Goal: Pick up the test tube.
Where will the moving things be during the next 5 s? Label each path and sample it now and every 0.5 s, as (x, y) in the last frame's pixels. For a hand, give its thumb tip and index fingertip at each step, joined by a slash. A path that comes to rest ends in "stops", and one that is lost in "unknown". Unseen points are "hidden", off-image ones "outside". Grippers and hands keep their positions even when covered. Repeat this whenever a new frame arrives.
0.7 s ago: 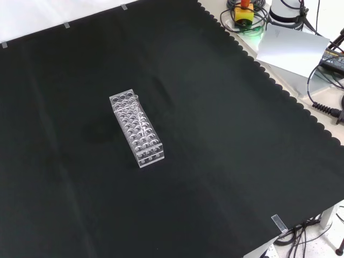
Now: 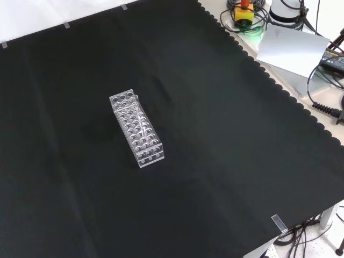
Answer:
white five-fingered robot hand: outside outside outside outside (144, 61)/(104, 64) (145, 77)/(109, 83) (153, 86)/(121, 95) (156, 94)/(127, 103) (153, 101)/(127, 107) (147, 107)/(128, 110) (143, 109)/(129, 109)

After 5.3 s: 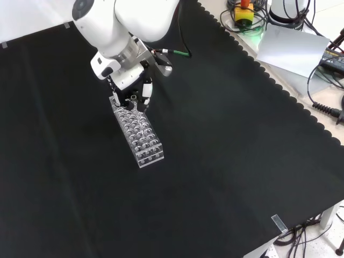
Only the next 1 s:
clear test tube: (139, 116) (137, 111) (135, 101)
white five-fingered robot hand: (140, 110)/(130, 108) (139, 105)/(128, 103) (137, 95)/(127, 93)

